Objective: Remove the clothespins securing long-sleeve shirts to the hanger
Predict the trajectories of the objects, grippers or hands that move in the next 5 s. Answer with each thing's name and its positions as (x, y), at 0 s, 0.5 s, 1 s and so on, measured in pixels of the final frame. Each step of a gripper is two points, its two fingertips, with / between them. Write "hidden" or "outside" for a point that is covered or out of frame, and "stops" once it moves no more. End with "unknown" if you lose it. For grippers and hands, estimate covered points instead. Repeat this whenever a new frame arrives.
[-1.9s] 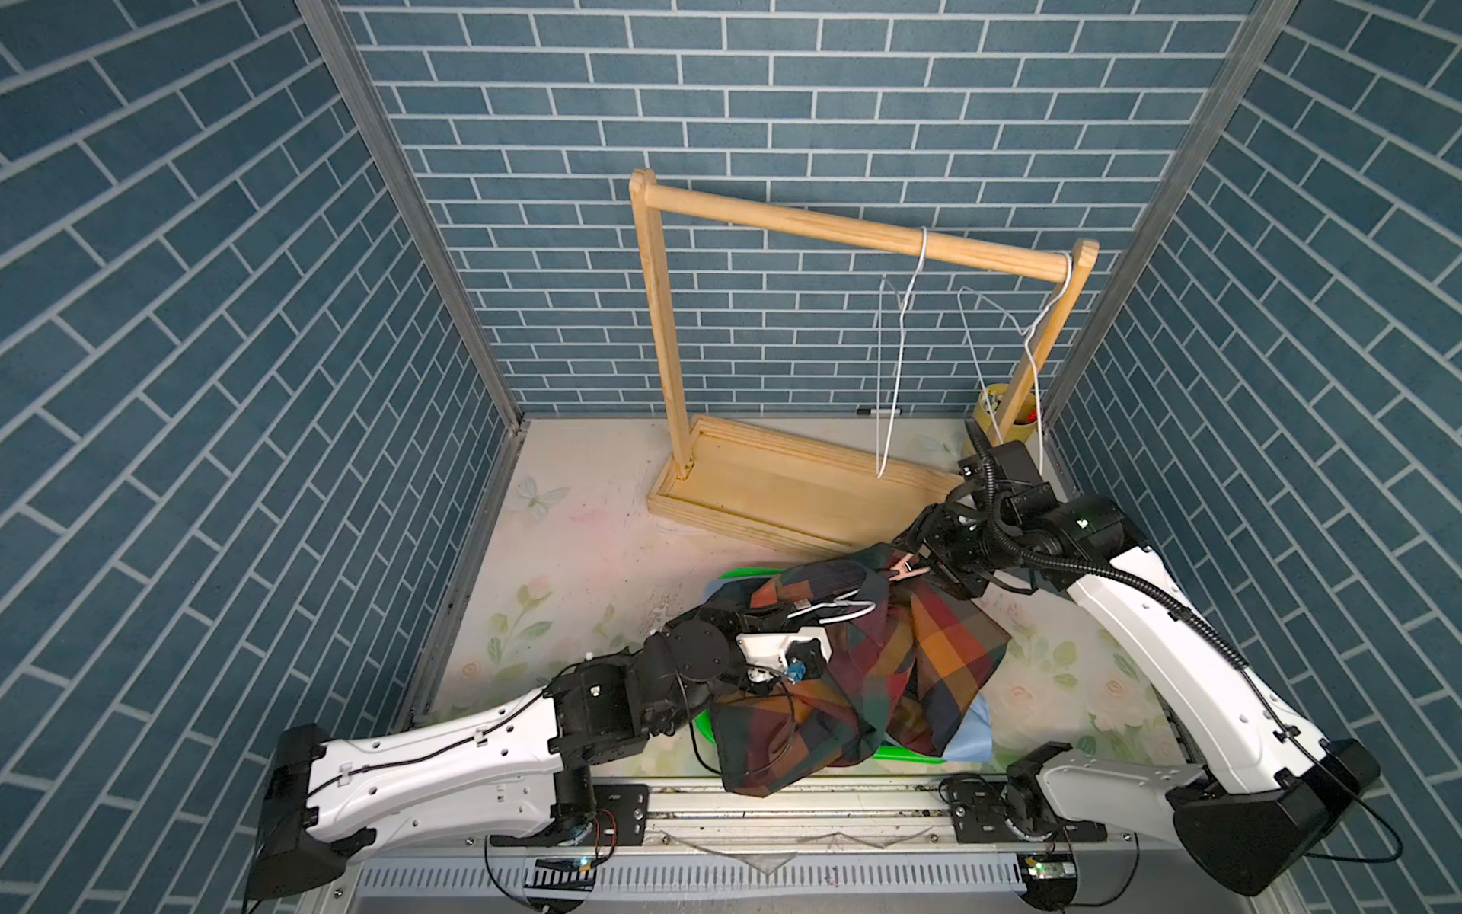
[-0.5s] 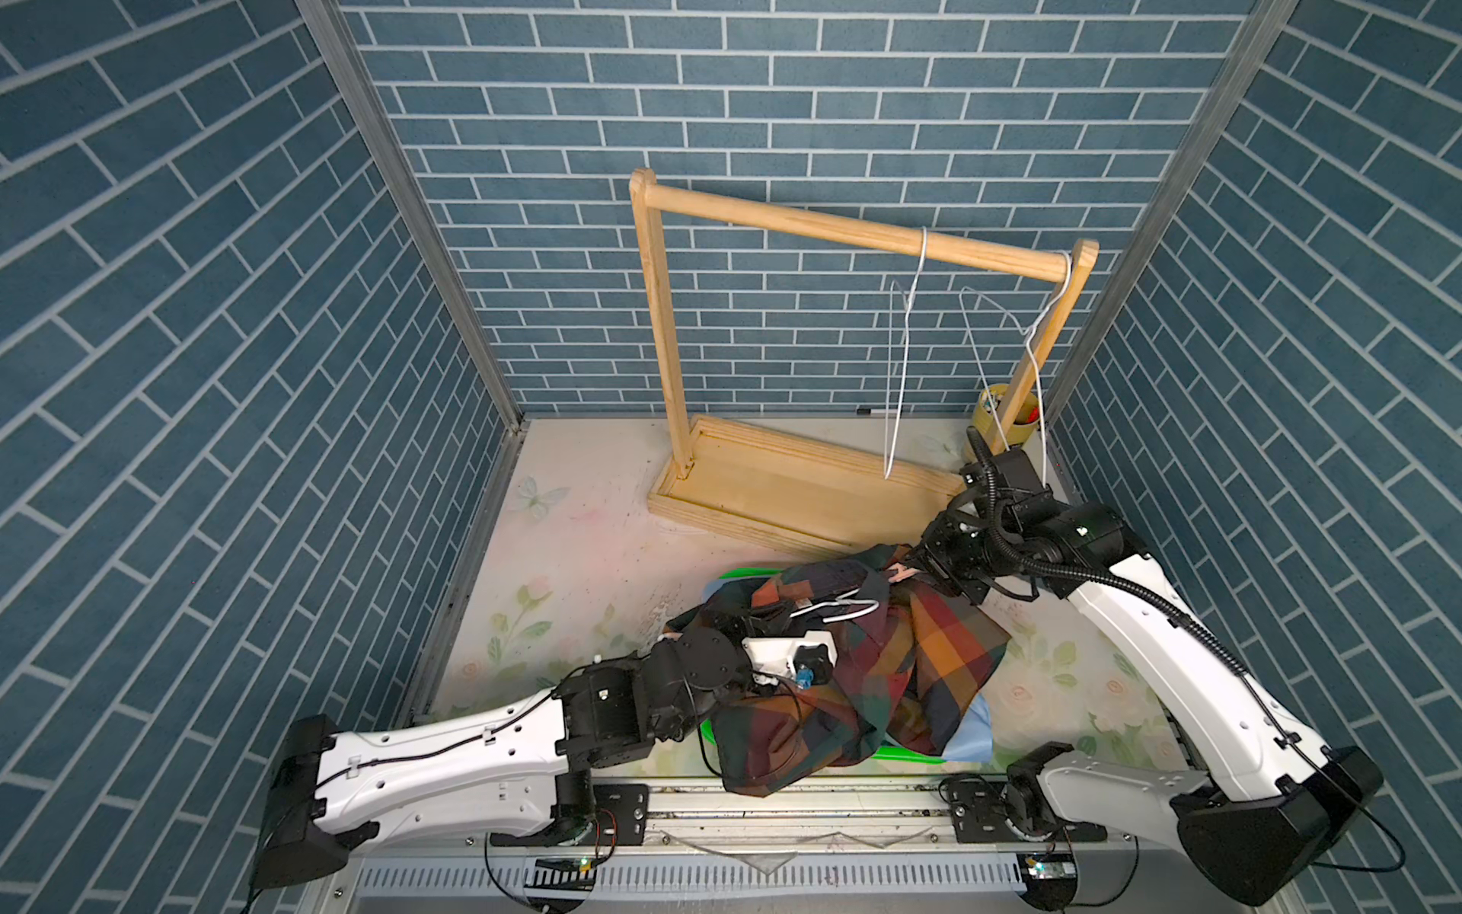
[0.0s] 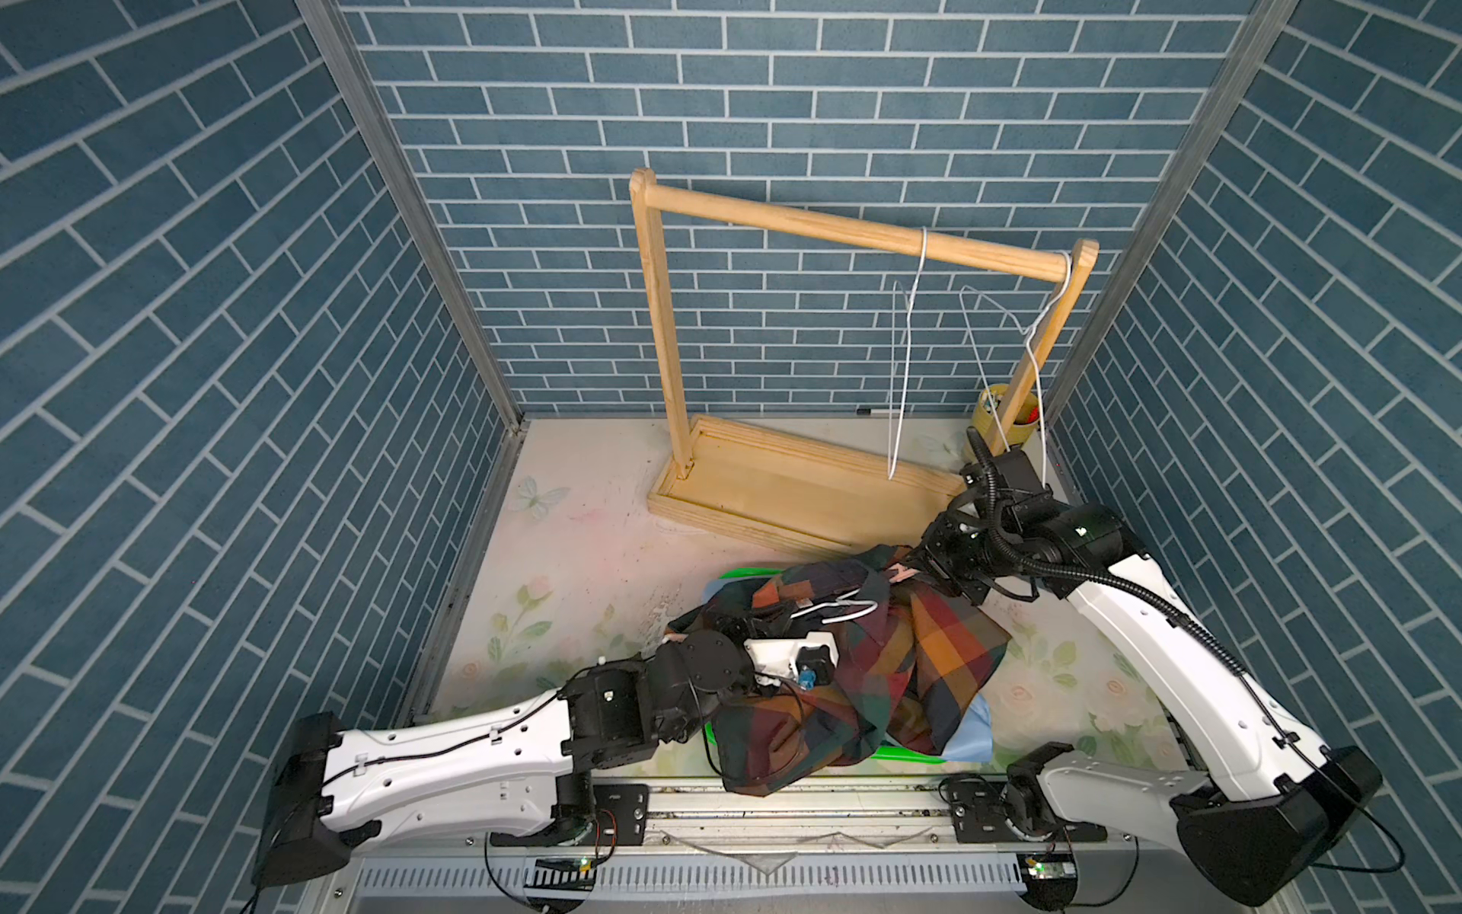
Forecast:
pink clothespin: (902, 571) (905, 571) (916, 569) (919, 571) (923, 574) (927, 579) (929, 581) (932, 583) stops
pink clothespin: (669, 638) (672, 640) (674, 638) hidden hidden hidden (700, 645) stops
white wire hanger: (800, 610) (802, 610) (806, 612) (808, 614) (809, 615) (818, 621) stops
robot's right gripper: (903, 562)/(912, 572) (908, 561)/(918, 571) (924, 560)/(933, 569) (956, 563)/(960, 567) (951, 554)/(968, 571) (926, 552)/(967, 583) (916, 570)/(950, 592) (915, 571)/(943, 589) (925, 578)/(940, 587) stops

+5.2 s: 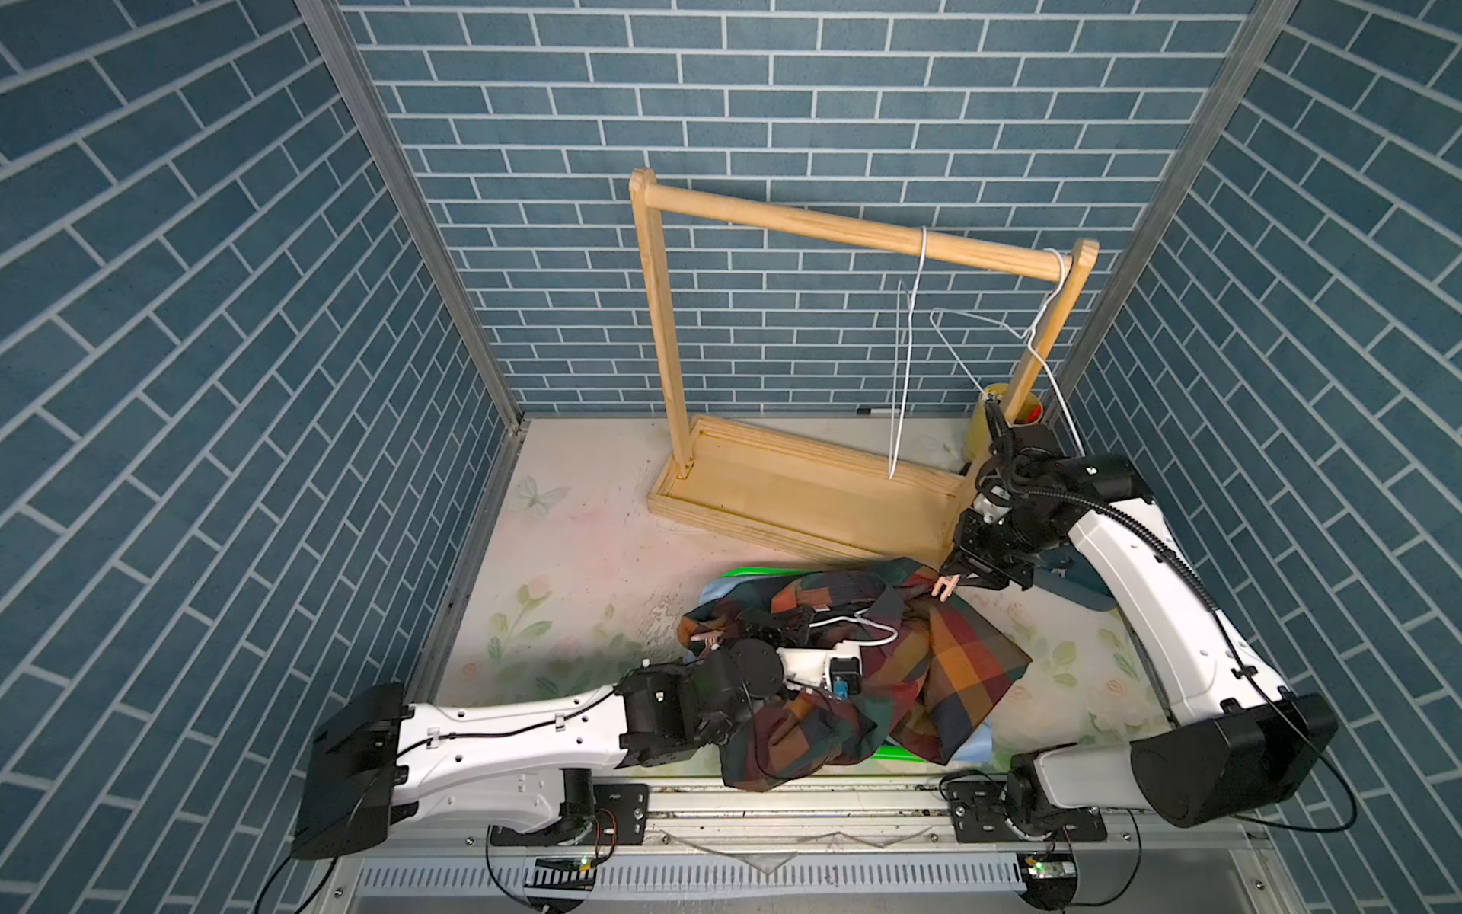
pink clothespin: (946, 585) (1012, 560) (1055, 540) (1055, 541) (1049, 539) (1040, 539) (1041, 539) hidden (1042, 539) hidden hidden
white wire hanger: (827, 622) (811, 603) (806, 598) (804, 596) (804, 596) (804, 595) (802, 586) (805, 573) stops
white wire hanger: (1019, 368) (1028, 370) (1006, 351) (1006, 349) (987, 348) (1005, 348) (992, 343) (983, 343) (999, 349) stops
robot's left gripper: (809, 609)/(809, 612) (798, 590)/(799, 593) (793, 589)/(794, 592) (790, 589)/(791, 592) (789, 590)/(790, 593) (789, 592)/(791, 595) (787, 586)/(789, 589) (781, 564)/(783, 568) stops
robot's right gripper: (943, 573)/(956, 580) (1014, 550)/(1024, 560) (1059, 530)/(1067, 540) (1061, 531)/(1067, 541) (1051, 520)/(1065, 544) (1039, 523)/(1059, 561) (1010, 560)/(1045, 592) (921, 563)/(971, 562) (841, 599)/(876, 545) (838, 600)/(863, 536) (842, 582)/(860, 534)

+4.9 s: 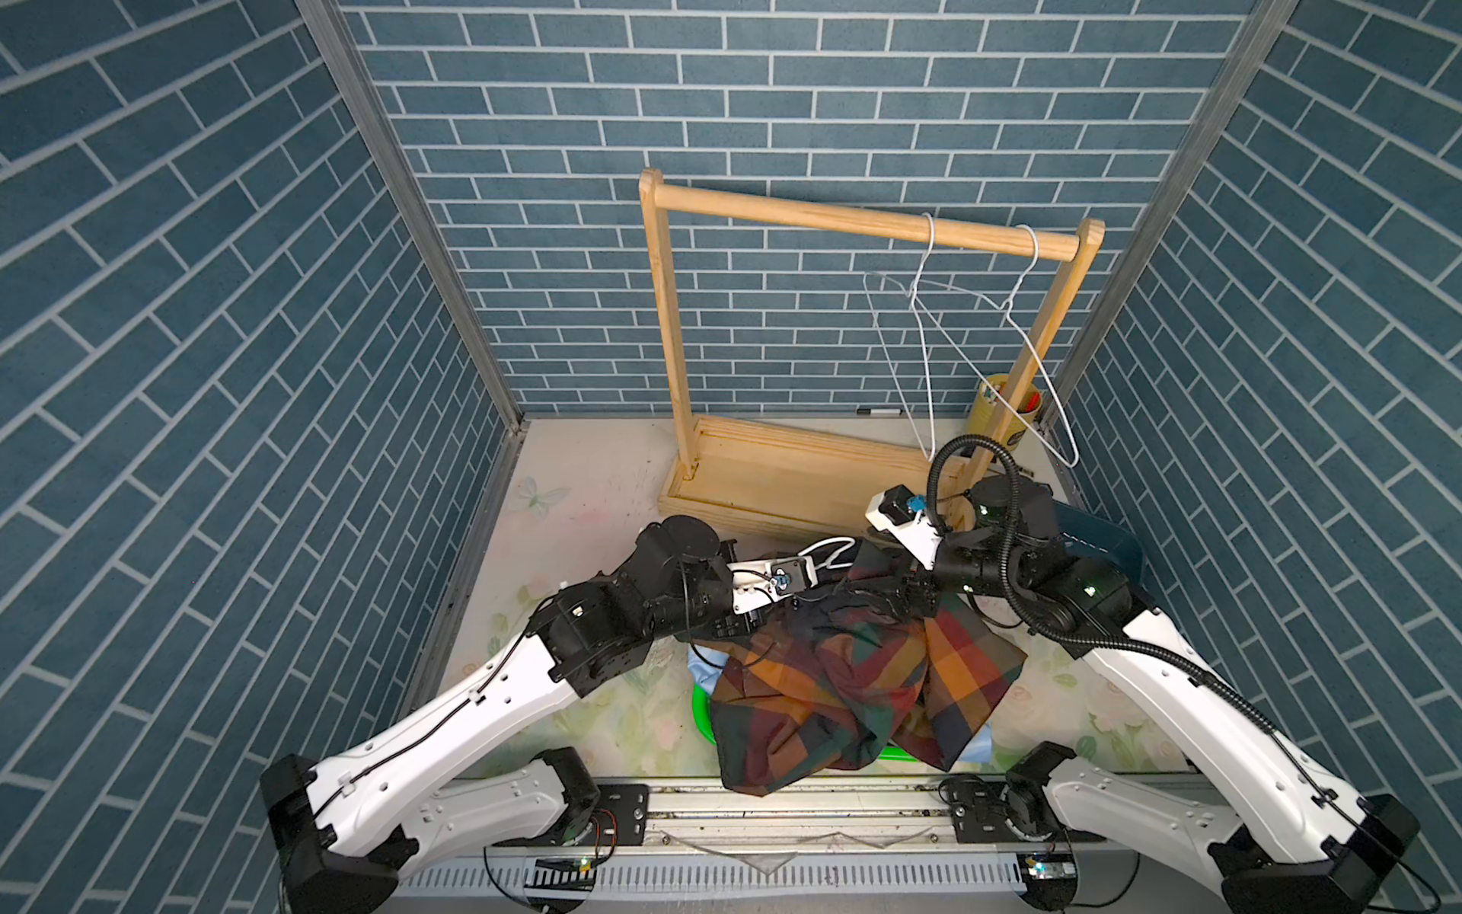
white wire hanger: (813, 576) (823, 566) (835, 563) (848, 564) (860, 564) (868, 563) stops
robot's left gripper: (783, 571)/(783, 574) (789, 563)/(790, 567) (794, 552)/(795, 555) (779, 488)/(802, 541) (677, 429)/(721, 480) (689, 464)/(703, 504) (721, 483)/(727, 512) (737, 497)/(739, 522) stops
robot's right gripper: (847, 586)/(868, 535) (840, 573)/(851, 543) (846, 574)/(846, 571) (865, 573)/(866, 570) (873, 582)/(874, 579) (884, 582)/(886, 579) stops

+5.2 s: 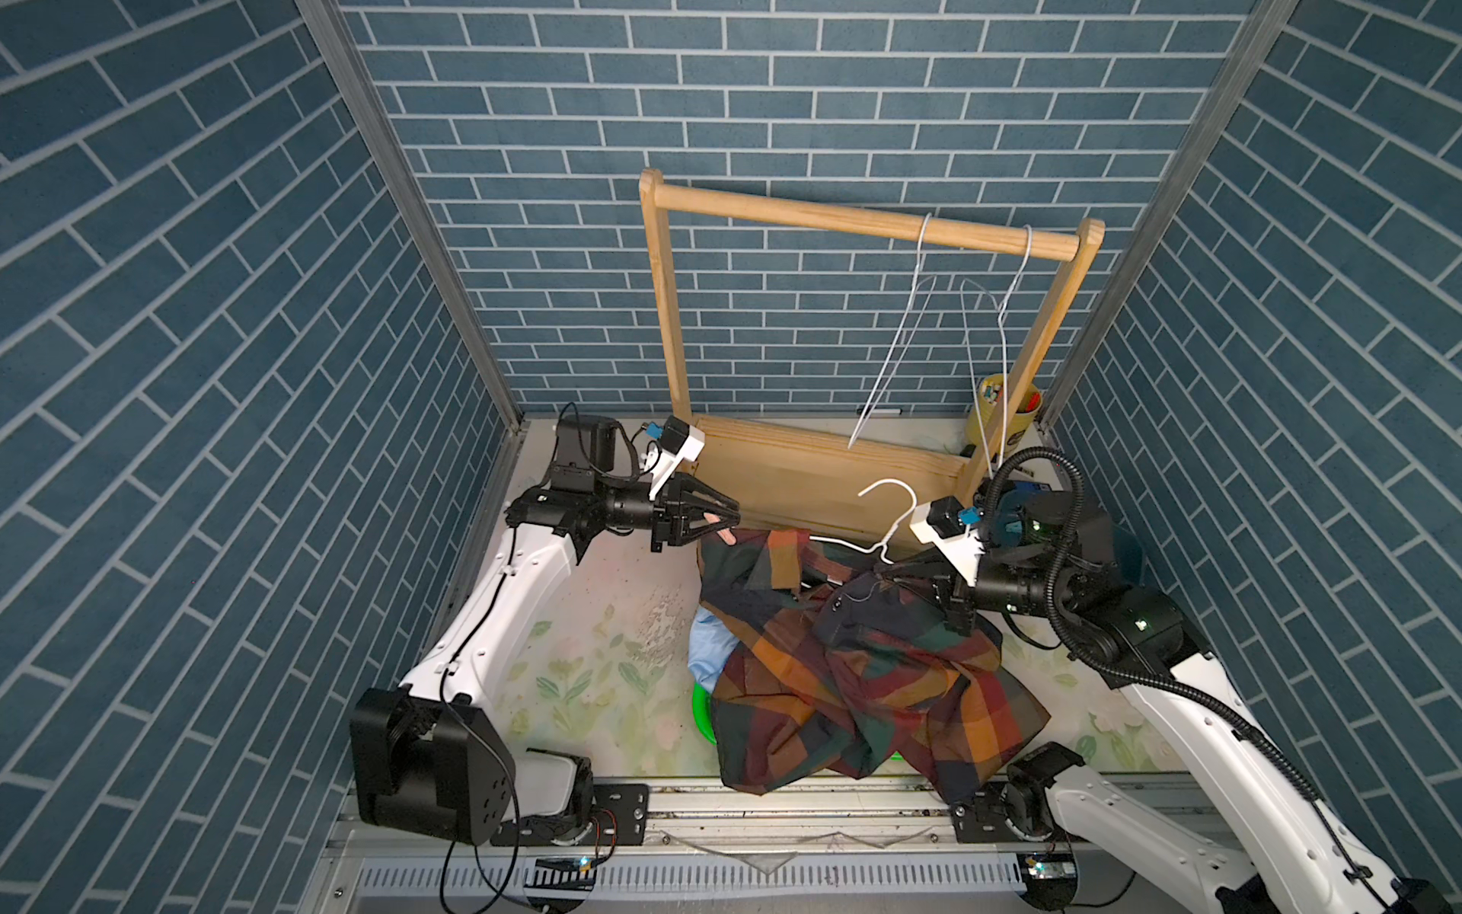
pink clothespin: (720, 528) (701, 512) (710, 511) (737, 519) (759, 525) (785, 529) stops
white wire hanger: (873, 558) (877, 562) (856, 570) (838, 571) stops
robot's left gripper: (738, 507)/(738, 518) (706, 486)/(709, 496) (728, 483)/(732, 495) (752, 497)/(757, 510) (770, 501)/(775, 514) (805, 508)/(809, 520) (814, 508)/(818, 519) (817, 507)/(821, 519) (818, 509)/(822, 521) stops
robot's right gripper: (886, 573)/(886, 570) (895, 579)/(896, 576) (872, 569)/(873, 567) (851, 609)/(875, 582) (865, 563)/(910, 522) (808, 560)/(838, 512) (795, 547)/(815, 506) (789, 541)/(801, 516) (792, 538)/(798, 525) stops

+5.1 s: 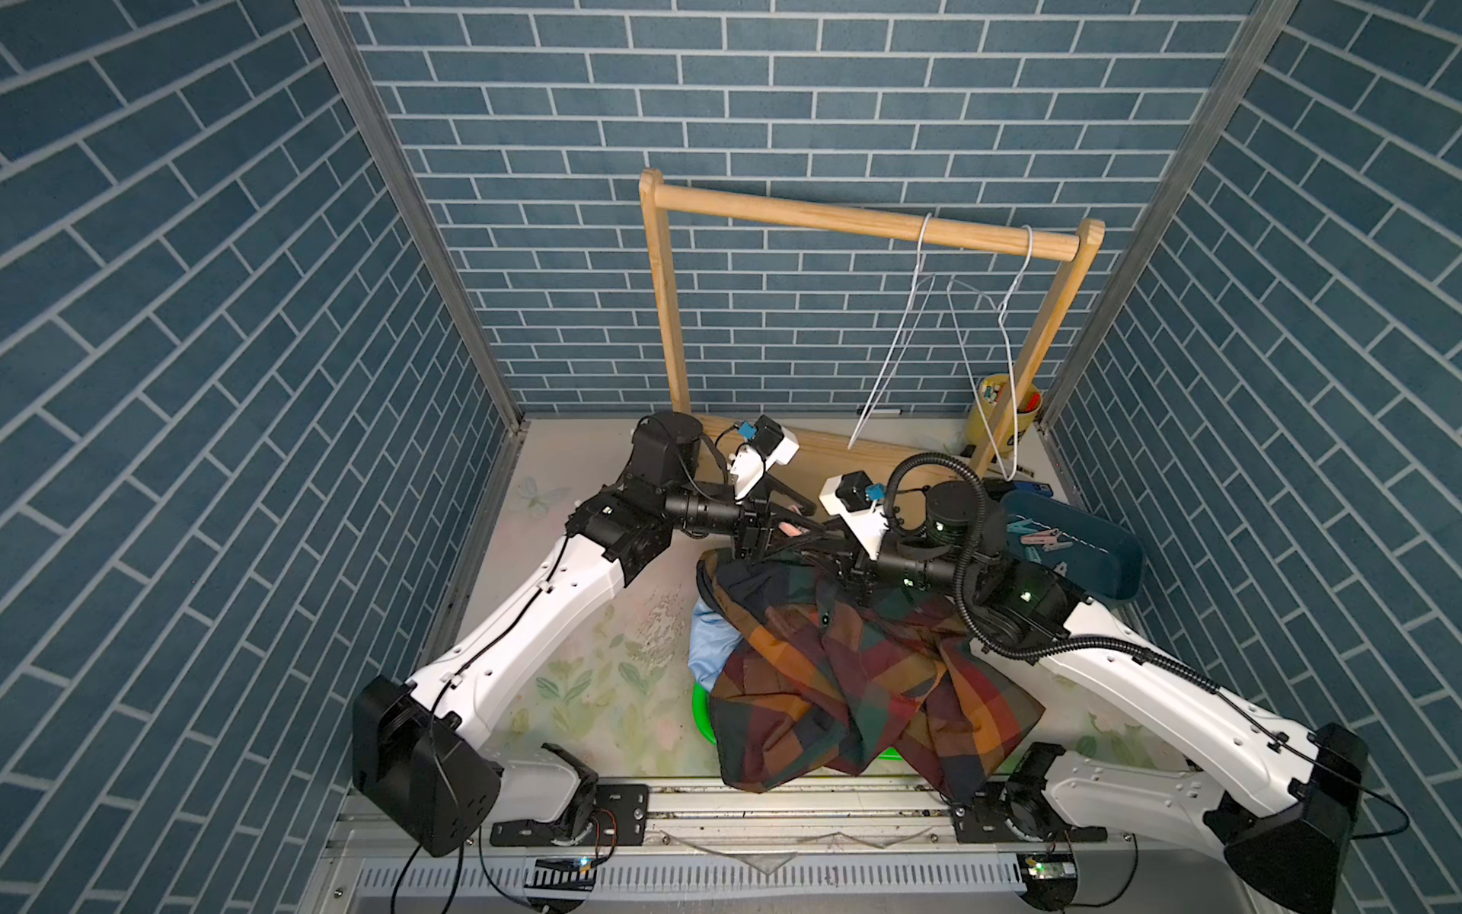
robot's left gripper: (815, 509)/(823, 532) (820, 517)/(824, 529) (824, 518)/(827, 530) (818, 525)/(822, 535) (802, 502)/(807, 511) (803, 497)/(808, 505) (805, 501)/(810, 509) (807, 501)/(811, 510) (810, 503)/(814, 513) stops
robot's right gripper: (792, 547)/(798, 536) (794, 546)/(799, 535) (797, 557)/(807, 534) (811, 541)/(822, 522) (814, 555)/(831, 526) (804, 543)/(817, 521) (798, 532)/(811, 511) (794, 530)/(804, 513) stops

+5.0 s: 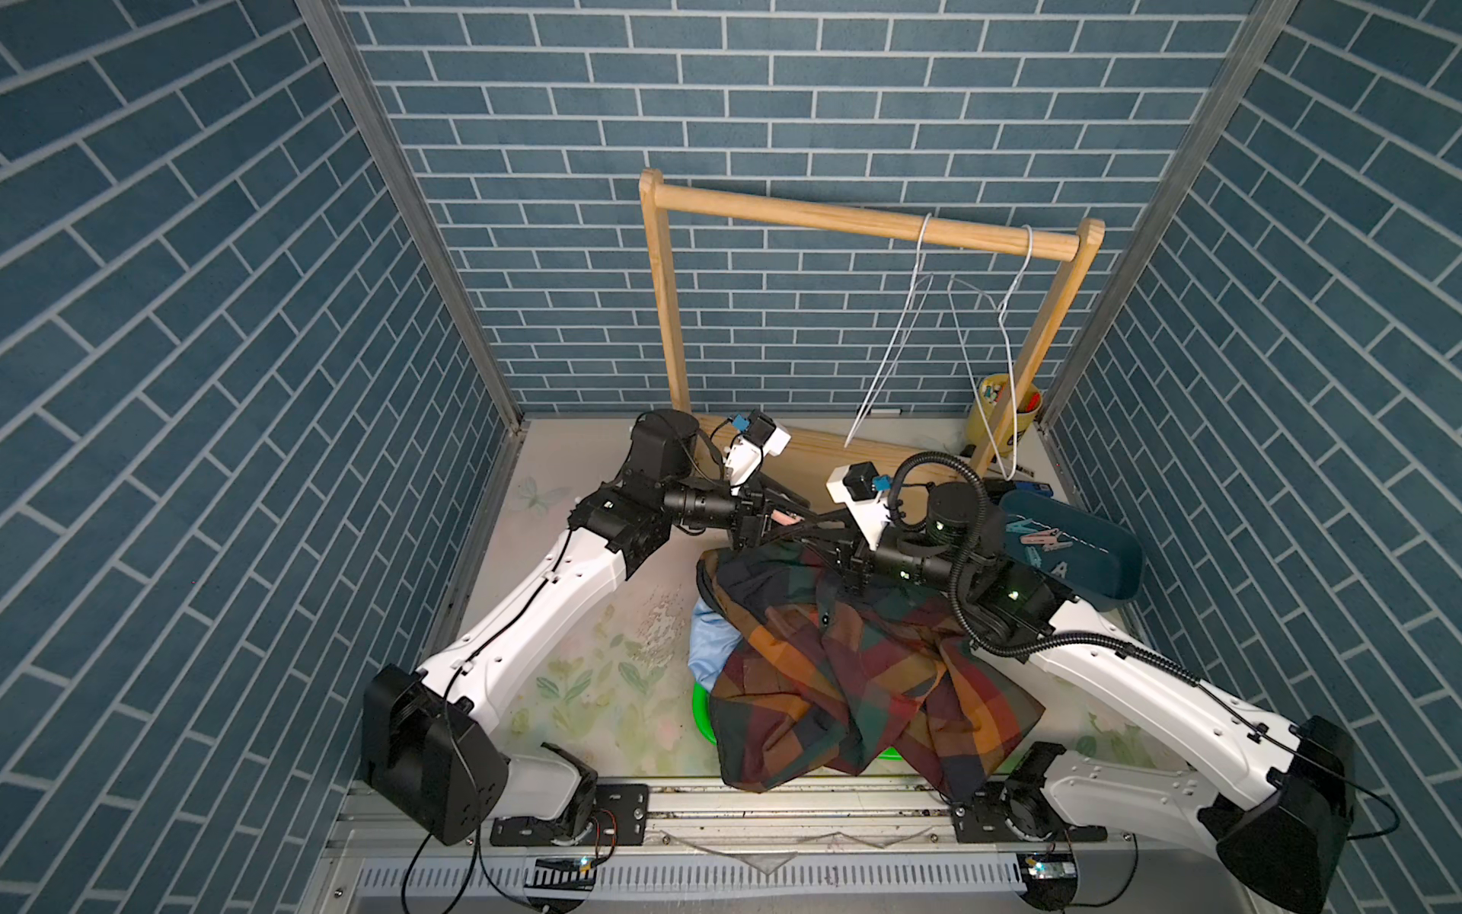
pink clothespin: (788, 519) (798, 513) (842, 510) (952, 515) (1054, 529) (1061, 546) (1050, 550) (1050, 554) hidden hidden (1051, 555)
robot's left gripper: (809, 507)/(816, 521) (805, 496)/(823, 529) (792, 491)/(810, 534) (764, 492)/(790, 540) (753, 487)/(787, 526) (745, 500)/(783, 532) (750, 512)/(787, 537) (750, 521)/(788, 546) (790, 579)/(827, 611) (782, 646)/(823, 675) (787, 654)/(829, 682)
robot's right gripper: (795, 531)/(800, 523) (804, 535)/(809, 526) (832, 529)/(837, 521) (965, 536)/(976, 531) (1052, 532)/(1066, 534) (1096, 542)/(1105, 549) (1071, 551)/(1078, 559) (1062, 525)/(1087, 555) (968, 509)/(1006, 524) (896, 534)/(930, 544) (858, 529)/(885, 530)

